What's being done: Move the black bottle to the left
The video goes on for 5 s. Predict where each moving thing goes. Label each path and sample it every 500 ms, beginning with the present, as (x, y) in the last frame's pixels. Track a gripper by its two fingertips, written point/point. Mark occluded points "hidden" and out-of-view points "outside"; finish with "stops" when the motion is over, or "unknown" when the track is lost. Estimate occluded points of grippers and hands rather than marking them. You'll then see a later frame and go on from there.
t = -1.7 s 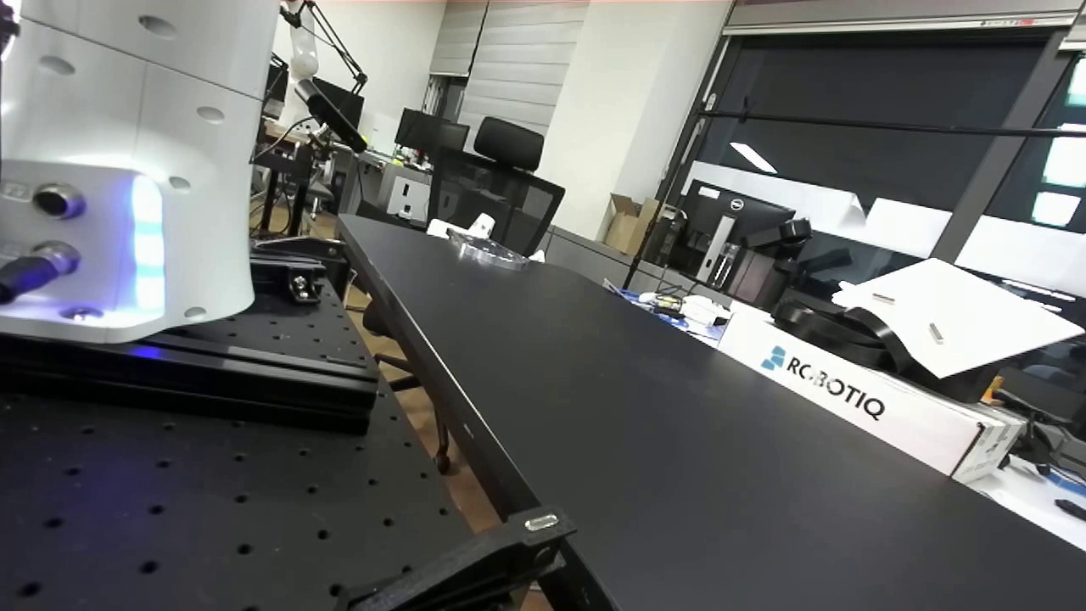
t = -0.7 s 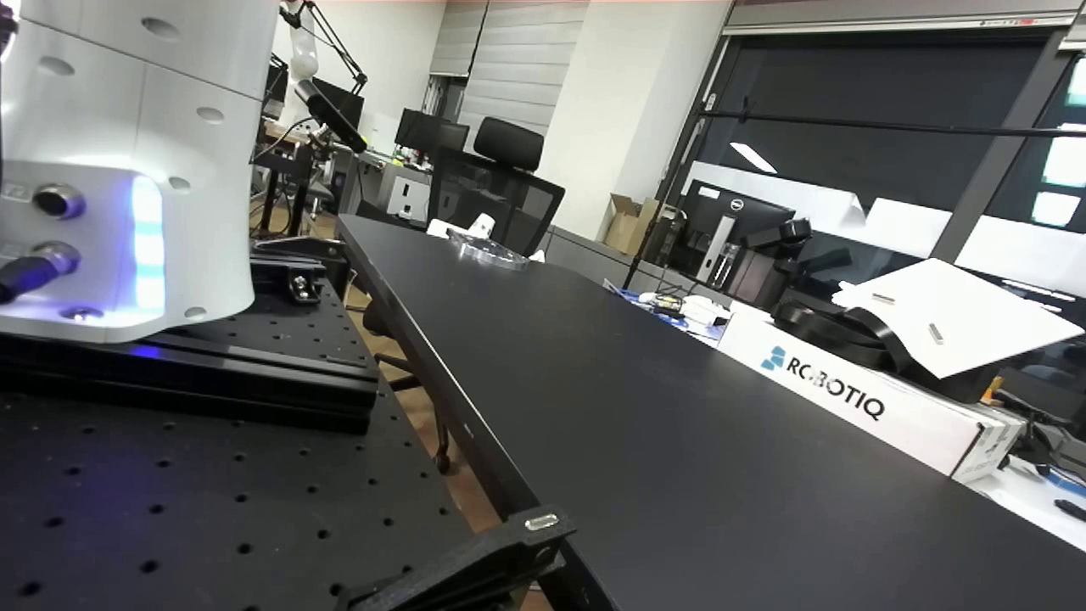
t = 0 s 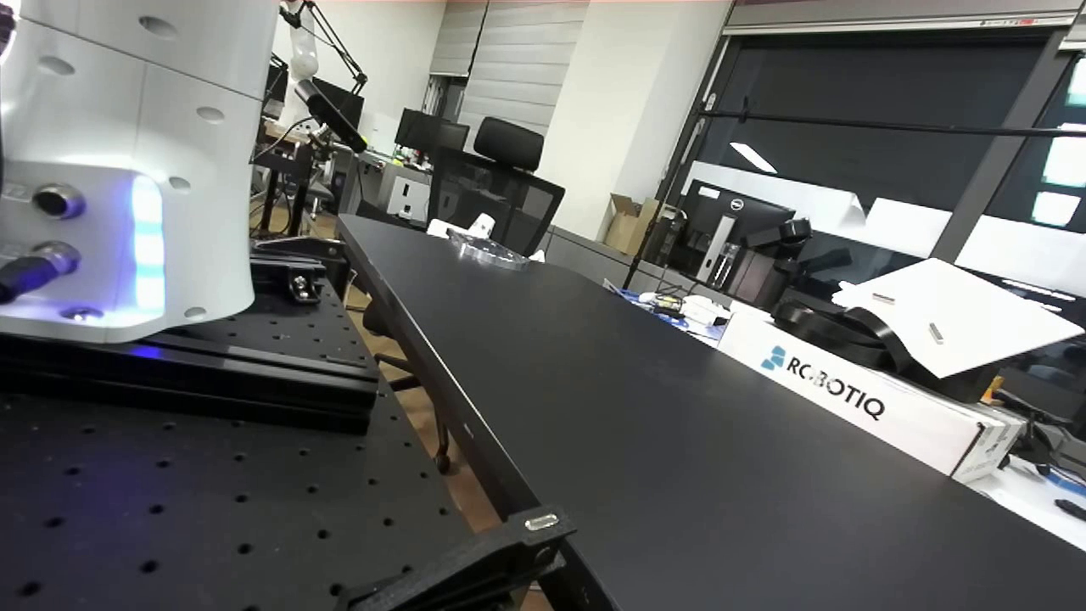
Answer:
black bottle with green label: hidden hidden hidden hidden hidden (1041, 452) (861, 270) (655, 227) (521, 222) (515, 235) (505, 242)
robot gripper: outside outside outside outside outside outside (885, 227)/(874, 216) (668, 197)/(672, 190) (531, 194)/(541, 190) (525, 206)/(535, 203) (517, 214)/(529, 210)

